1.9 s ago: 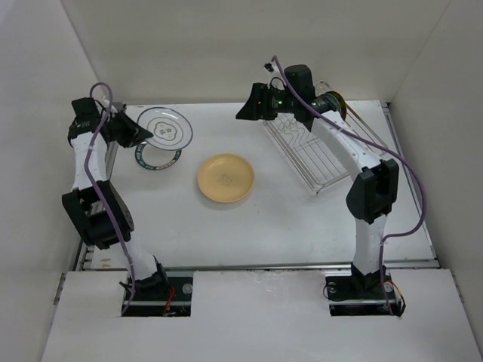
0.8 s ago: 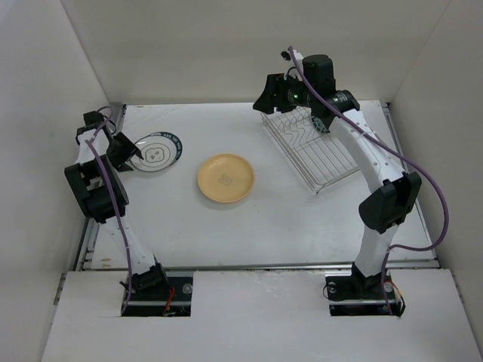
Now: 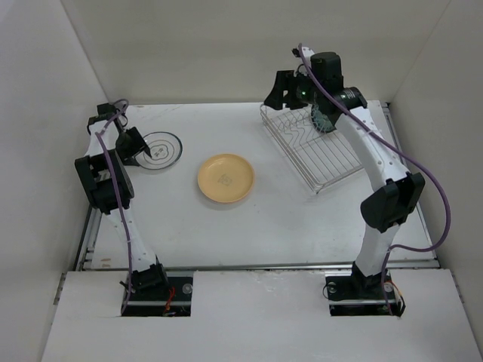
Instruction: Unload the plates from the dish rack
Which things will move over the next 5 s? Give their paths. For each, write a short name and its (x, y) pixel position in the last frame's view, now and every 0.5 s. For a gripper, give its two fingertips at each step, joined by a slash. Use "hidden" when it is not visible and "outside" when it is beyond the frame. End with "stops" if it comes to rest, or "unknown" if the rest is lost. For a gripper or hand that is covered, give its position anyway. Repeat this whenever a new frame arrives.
teal patterned plate: (326, 113) (326, 113) (326, 113) (326, 113) (326, 113) (327, 112) (335, 91) (280, 84) (204, 149) (196, 154) (190, 166)
robot's left gripper: (140, 164)/(151, 156) (138, 163)/(149, 156) (126, 152)/(139, 145) (125, 148)/(140, 143) (124, 153)/(139, 148) (123, 154)/(139, 149) (124, 152)/(143, 145) (142, 149)/(165, 142) (169, 156)/(188, 152) (183, 156)/(187, 156) (178, 167)/(180, 167)
robot's right gripper: (265, 102)/(281, 100) (281, 96)/(300, 97) (333, 91)/(343, 93) (337, 91)/(348, 94) (332, 103)/(342, 105) (334, 107)/(340, 108) (344, 92)/(347, 92) (298, 74)/(299, 74) (215, 140)/(215, 140) (207, 145)/(207, 144) (204, 152)/(209, 149)

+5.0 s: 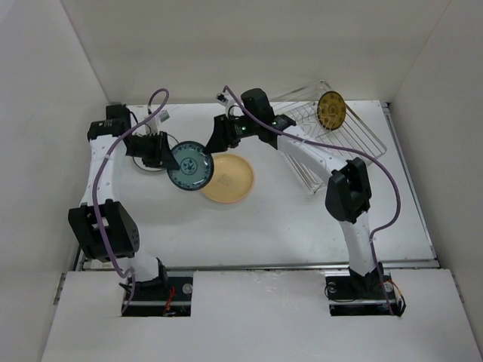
teal patterned plate: (189, 166) (182, 200) (180, 217) stops
yellow patterned plate with brown rim: (331, 110) (331, 110) hidden (331, 110) (331, 110) (331, 108) (331, 103) (340, 82) (231, 118) (199, 154) (187, 174)
wire dish rack: (322, 137) (322, 137) (322, 137) (322, 137) (322, 137) (317, 135) (302, 129) stops
robot's left gripper: (178, 167)/(179, 167) (163, 205)/(164, 205) (158, 213)/(166, 212) (149, 197)/(160, 197) (146, 189)/(158, 188) (146, 187)/(158, 185) (151, 185)/(163, 183) (152, 183)/(166, 181) (165, 163)/(184, 164) (166, 162)/(185, 163) (178, 170)/(181, 170)
robot's right gripper: (204, 152)/(209, 149) (220, 136)/(230, 134) (239, 123)/(250, 122) (328, 75)/(346, 82) (336, 92)/(351, 97) (334, 103)/(344, 106) (341, 104)/(342, 104) (353, 79)/(354, 79) (240, 114)/(241, 114) (208, 148)/(208, 148) (201, 160)/(201, 160)

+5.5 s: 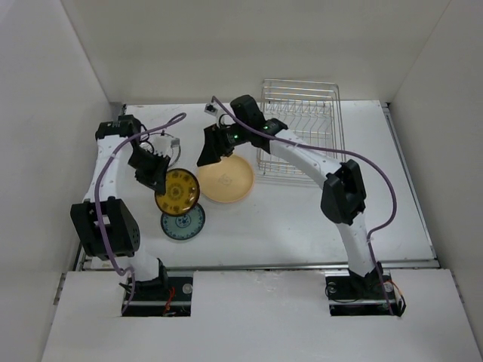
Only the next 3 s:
yellow patterned plate with brown rim: (177, 192) (182, 214) (186, 219) stops
robot's left gripper: (164, 192)/(166, 193) (163, 205)/(168, 208) (158, 202)/(169, 208) (92, 174)/(124, 170) (67, 188)/(96, 176) stops
robot's right gripper: (198, 164)/(205, 158) (215, 139)/(224, 134) (217, 139)/(228, 134) (309, 105)/(331, 114) (385, 112)/(402, 132) stops

